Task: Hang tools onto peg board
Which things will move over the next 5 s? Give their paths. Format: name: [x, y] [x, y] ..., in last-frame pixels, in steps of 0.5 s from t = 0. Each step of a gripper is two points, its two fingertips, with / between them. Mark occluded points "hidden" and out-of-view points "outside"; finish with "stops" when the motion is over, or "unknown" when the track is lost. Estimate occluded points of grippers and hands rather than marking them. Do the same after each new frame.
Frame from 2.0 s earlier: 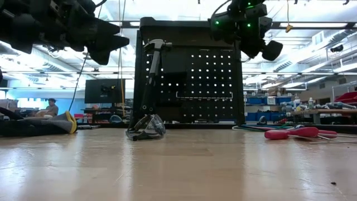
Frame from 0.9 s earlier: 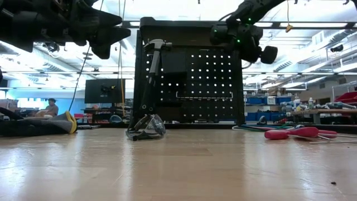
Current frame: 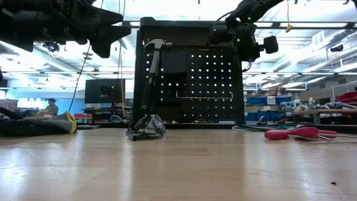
clear safety glasses: [240, 59] [239, 64] [238, 65] [235, 63] stops
robot's left gripper: [130, 30]/[122, 17] [130, 29]/[122, 16] [130, 23]/[122, 10] [130, 24]/[122, 11] [130, 24]/[122, 11] [130, 24]/[122, 11] [130, 24]/[122, 11] [133, 41]/[128, 32] [139, 47]/[140, 43] [149, 47]/[152, 44] [150, 49]/[153, 47]
robot's right gripper: [253, 60]/[254, 59] [250, 70]/[255, 68] [242, 73]/[256, 70] [233, 66]/[252, 65] [222, 61]/[240, 63] [215, 56]/[231, 57] [215, 44]/[215, 44] [203, 44]/[203, 44] [211, 47]/[211, 47] [212, 45]/[212, 45] [217, 59]/[217, 58]

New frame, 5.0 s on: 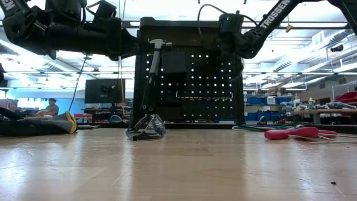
robot's left gripper: [150, 49]/[153, 47] [150, 50]/[153, 47] [150, 50]/[153, 48] [150, 50]/[153, 47] [150, 52]/[153, 50] [150, 50]/[153, 48] [150, 51]/[153, 48] [150, 52]/[153, 49] [150, 53]/[153, 50] [150, 52]/[153, 49] [148, 43]/[151, 39]
robot's right gripper: [217, 59]/[217, 58] [224, 60]/[225, 59] [223, 58]/[223, 58] [207, 51]/[207, 51] [200, 52]/[201, 52] [216, 49]/[216, 49] [208, 56]/[208, 56] [215, 59]/[216, 59] [224, 60]/[224, 60] [228, 55]/[229, 55] [219, 49]/[220, 48]

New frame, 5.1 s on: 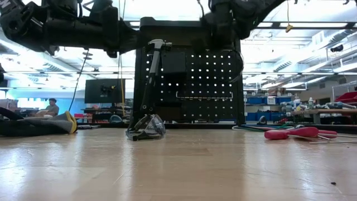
robot's left gripper: [148, 42]/[151, 38] [147, 37]/[149, 32] [147, 27]/[148, 21] [147, 29]/[148, 22] [147, 29]/[149, 24] [147, 29]/[148, 22] [147, 31]/[149, 26] [147, 31]/[149, 26] [147, 32]/[149, 27] [147, 36]/[149, 33] [146, 39]/[150, 35]
robot's right gripper: [216, 45]/[219, 44] [235, 56]/[248, 56] [217, 55]/[235, 64] [215, 60]/[233, 67] [207, 51]/[223, 58] [206, 59]/[208, 59] [215, 63]/[216, 63] [235, 59]/[236, 59] [213, 59]/[213, 59] [217, 58]/[217, 58] [218, 56]/[218, 56]

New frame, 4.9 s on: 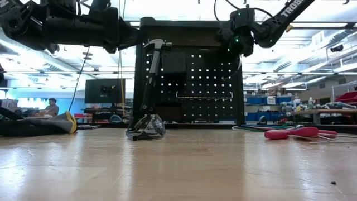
clear safety glasses: [231, 65] [231, 65] [237, 64] [237, 65] [233, 65] [231, 65] [231, 65] [230, 64] [225, 63] [221, 61] [221, 61]
robot's right gripper: [219, 58]/[219, 58] [215, 62]/[216, 62] [227, 61]/[227, 61] [231, 61]/[231, 60] [231, 60]/[231, 60] [230, 51]/[232, 50] [229, 58]/[245, 60] [225, 55]/[243, 59] [220, 53]/[237, 61] [218, 51]/[233, 62] [221, 50]/[234, 63]

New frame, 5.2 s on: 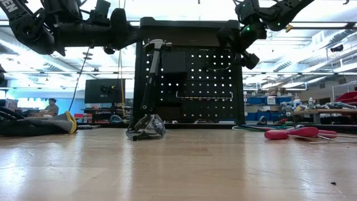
clear safety glasses: [221, 61] [222, 61] [222, 62] [223, 62] [224, 63] [224, 63] [224, 63] [227, 64] [230, 65] stops
robot's left gripper: [142, 37]/[147, 33] [142, 37]/[147, 33] [142, 38]/[147, 34] [142, 38]/[147, 34] [142, 39]/[147, 35] [143, 39]/[147, 35] [143, 39]/[147, 35] [143, 39]/[147, 35] [143, 41]/[148, 38] [146, 43]/[150, 41] [137, 54]/[137, 54]
robot's right gripper: [222, 50]/[234, 63] [224, 51]/[236, 62] [224, 54]/[232, 62] [218, 55]/[233, 67] [211, 57]/[224, 70] [217, 57]/[229, 69] [220, 62]/[227, 69] [218, 67]/[230, 75] [221, 72]/[240, 77] [235, 62]/[255, 64] [206, 55]/[223, 57]

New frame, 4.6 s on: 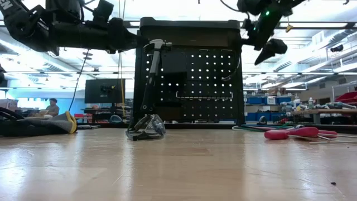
black-framed safety glasses: [147, 128] [147, 128] [147, 128] [142, 128] [168, 129] [173, 130] [175, 118] [178, 104] [180, 89] [184, 72] [186, 62]
robot's left gripper: [146, 43]/[149, 41] [133, 59]/[134, 58] [136, 95]/[137, 90] [133, 129]/[136, 128] [156, 126]/[160, 122] [158, 107]/[160, 100] [167, 113]/[166, 107] [183, 144]/[188, 142] [183, 108]/[183, 108] [183, 78]/[183, 78] [183, 74]/[184, 75]
robot's right gripper: [235, 59]/[255, 62] [199, 56]/[215, 58] [180, 90]/[197, 88] [164, 77]/[182, 82] [177, 81]/[189, 80] [191, 91]/[187, 85] [208, 103]/[205, 91] [210, 101]/[207, 90] [217, 49]/[225, 49] [192, 46]/[207, 51] [193, 51]/[197, 52]

